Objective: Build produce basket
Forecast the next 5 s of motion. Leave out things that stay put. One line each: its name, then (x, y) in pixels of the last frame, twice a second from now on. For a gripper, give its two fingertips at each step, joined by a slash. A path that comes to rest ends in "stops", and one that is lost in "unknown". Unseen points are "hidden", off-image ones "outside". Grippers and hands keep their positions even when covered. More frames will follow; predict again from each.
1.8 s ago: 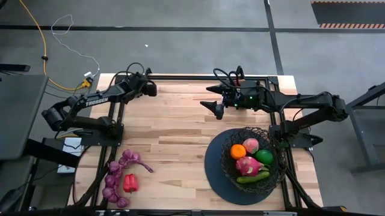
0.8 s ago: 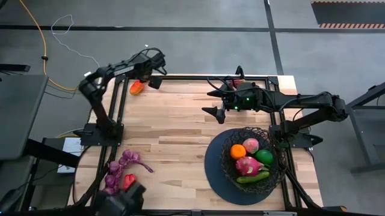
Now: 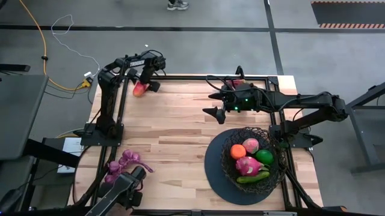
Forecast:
red-orange mango: (140, 89) (140, 91) (145, 82) (167, 74) (184, 71) (176, 89) (171, 100) (182, 104) (192, 107) (194, 107) (211, 98)
robot's left gripper: (134, 85)/(144, 91) (136, 89)/(143, 94) (141, 81)/(149, 84) (165, 63)/(171, 66) (186, 68)/(191, 74) (176, 93)/(176, 101) (175, 94)/(175, 103) (185, 99)/(185, 109) (198, 104)/(198, 114) (198, 103)/(198, 116) (178, 89)/(178, 105)
robot's right gripper: (203, 110)/(208, 97) (203, 109)/(208, 97) (203, 109)/(208, 97) (203, 109)/(208, 97) (203, 110)/(208, 98) (201, 112)/(203, 99) (201, 113)/(203, 99) (191, 118)/(192, 103) (190, 120)/(191, 106) (190, 118)/(191, 110) (206, 110)/(207, 101)

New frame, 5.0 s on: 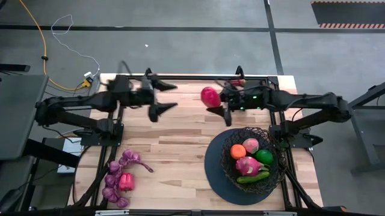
red-orange mango: (211, 98) (229, 98) (230, 98) (232, 125) (234, 151) (233, 163) stops
robot's left gripper: (178, 89)/(178, 105) (163, 89)/(165, 104) (163, 88)/(164, 104) (162, 86)/(165, 102) (162, 86)/(165, 102) (162, 86)/(165, 102) (162, 86)/(165, 102) (162, 87)/(164, 102) (158, 86)/(158, 99) stops
robot's right gripper: (206, 110)/(207, 101) (222, 108)/(223, 101) (224, 109)/(224, 103) (242, 158)/(243, 152) (235, 172)/(241, 169) (233, 173)/(240, 170) (239, 169)/(249, 165) (224, 144)/(226, 138) (213, 110)/(216, 97) stops

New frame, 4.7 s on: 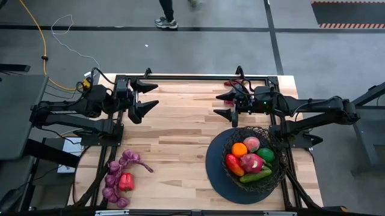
dark red chili pepper: (235, 83) (235, 83) (235, 83) (235, 83) (235, 83) (235, 83) (236, 85) (239, 84) (244, 82) (235, 89) (212, 106)
robot's left gripper: (158, 86)/(159, 101) (158, 86)/(159, 101) (158, 86)/(159, 100) (158, 86)/(159, 100) (158, 85)/(159, 101) (158, 85)/(159, 101) (158, 85)/(159, 101) (158, 85)/(159, 101) (159, 87)/(160, 102) (162, 88)/(164, 101) (175, 95)/(174, 107)
robot's right gripper: (214, 110)/(216, 98) (213, 107)/(217, 96) (228, 82)/(239, 80) (229, 79)/(238, 86) (231, 82)/(238, 90) (233, 80)/(238, 89) (236, 83)/(238, 86) (241, 84)/(243, 85) (243, 79)/(245, 79) (237, 93)/(238, 92) (217, 108)/(217, 107)

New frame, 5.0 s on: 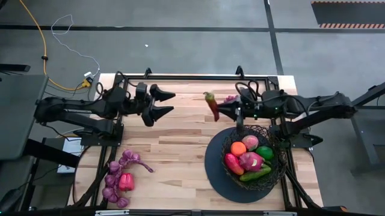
dark red chili pepper: (212, 106) (207, 111) (202, 117) (202, 117) (212, 124) (225, 133) (237, 142) stops
robot's left gripper: (175, 95)/(174, 107) (182, 106)/(178, 122) (181, 109)/(177, 126) (180, 106)/(178, 123) (180, 103)/(179, 121) (180, 101)/(181, 118) (179, 99)/(181, 116) (179, 98)/(181, 115) (182, 110)/(180, 123) (182, 107)/(181, 120) (165, 102)/(165, 118)
robot's right gripper: (217, 108)/(217, 107) (207, 120)/(207, 118) (207, 120)/(207, 117) (207, 119)/(207, 117) (222, 127)/(222, 125) (251, 142)/(250, 140) (243, 143)/(242, 140) (249, 143)/(244, 133) (236, 134)/(238, 124) (220, 122)/(223, 111) (219, 120)/(221, 111)

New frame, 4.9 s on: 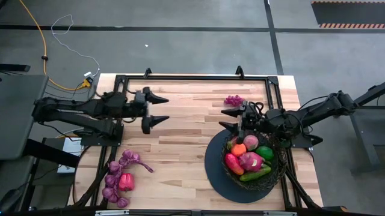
purple garlic string: (120, 176) (120, 176) (120, 176) (120, 176) (120, 176) (120, 176) (121, 176) (121, 176) (129, 167) (151, 143) (173, 116)
red bell pepper: (126, 182) (126, 182) (126, 182) (126, 182) (126, 182) (126, 182) (126, 182) (126, 182) (132, 179) (154, 173) (155, 173)
robot's left gripper: (170, 101)/(170, 116) (143, 126)/(145, 137) (120, 146)/(128, 157) (120, 148)/(129, 158) (122, 150)/(133, 158) (119, 151)/(132, 157) (122, 152)/(135, 156) (128, 152)/(137, 154) (140, 143)/(146, 145) (151, 124)/(156, 127) (170, 97)/(172, 103)
robot's right gripper: (219, 122)/(221, 112) (219, 114)/(222, 105) (218, 114)/(222, 105) (218, 117)/(221, 108) (218, 117)/(221, 108) (218, 118)/(221, 109) stops

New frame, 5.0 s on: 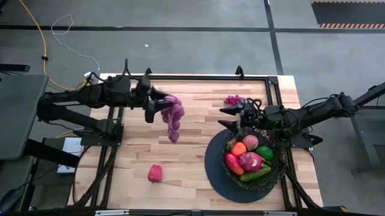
purple garlic string: (173, 116) (178, 118) (183, 119) (186, 122) (187, 125) (189, 129) (191, 130) (193, 130) (196, 131) (211, 120) (228, 120)
robot's left gripper: (170, 97)/(172, 103) (182, 100)/(182, 106) (182, 101)/(182, 107) (183, 100)/(183, 106) (188, 107)/(187, 113) (188, 109)/(186, 115) (188, 111)/(185, 116) (188, 110)/(185, 116) (185, 104)/(183, 112) (160, 92)/(158, 103) (154, 96)/(153, 106)
robot's right gripper: (218, 121)/(219, 111) (218, 120)/(219, 110) (218, 120)/(219, 110) (217, 120)/(218, 110) (200, 124)/(202, 112) (193, 123)/(196, 110) (192, 129)/(193, 116) (192, 128)/(192, 118) (198, 125)/(198, 117) (219, 112)/(220, 104) (232, 111)/(233, 104)

